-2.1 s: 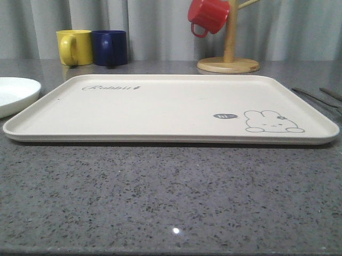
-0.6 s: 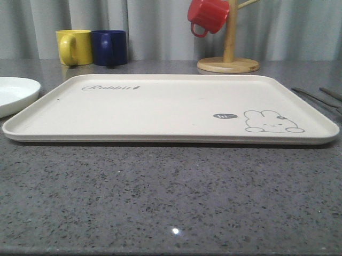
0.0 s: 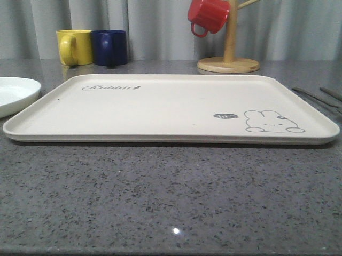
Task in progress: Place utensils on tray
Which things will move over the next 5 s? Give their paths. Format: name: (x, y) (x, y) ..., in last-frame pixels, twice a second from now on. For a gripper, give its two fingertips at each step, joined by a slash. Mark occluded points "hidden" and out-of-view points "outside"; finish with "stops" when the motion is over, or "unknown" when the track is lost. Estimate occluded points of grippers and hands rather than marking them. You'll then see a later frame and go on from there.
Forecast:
white plate: (15, 97) (15, 97) (15, 97) (15, 97) (15, 96) (17, 53) (38, 35) (89, 61) (122, 88) (122, 98) (122, 100)
left gripper: outside outside outside outside outside outside outside (43, 56)/(37, 59) (79, 81)/(72, 85) (82, 90)/(71, 93) (65, 55)/(49, 60)

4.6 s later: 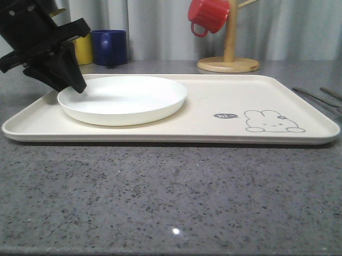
left gripper: (82, 91)/(71, 95) (60, 46)/(43, 51) (47, 19)/(26, 25) outside outside outside outside outside outside outside outside

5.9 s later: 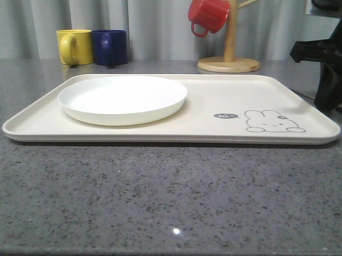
metal fork: (321, 101) (319, 58) (261, 67) (218, 104) (218, 106) (216, 108) (214, 109) stops
pair of metal chopsticks: (332, 94) (332, 94) (332, 94) (332, 94) (332, 94) (332, 94) (332, 94) (332, 94) (332, 94) (332, 94) (307, 83)
right gripper: (318, 109)/(326, 111) (305, 61)/(314, 63) (246, 64)/(255, 66) (208, 99)/(216, 100) (209, 102)/(217, 103) outside outside outside outside outside outside

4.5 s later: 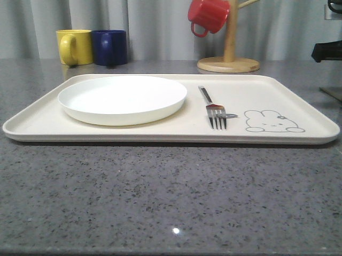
pair of metal chopsticks: (332, 94) (307, 83) (282, 71) (248, 105) (246, 109) (244, 110) stops
right gripper: outside outside (264, 61)/(274, 63) (235, 97)/(245, 98) (235, 99)/(246, 100) (230, 91)/(254, 93) outside outside outside outside outside

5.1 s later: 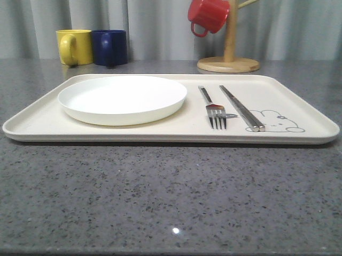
metal spoon: hidden hidden (312, 68) (282, 107) (279, 113) stops
right gripper: outside outside (289, 59)/(298, 60) (261, 96)/(271, 97) (259, 94)/(277, 95) (273, 57)/(295, 58) outside outside outside outside outside

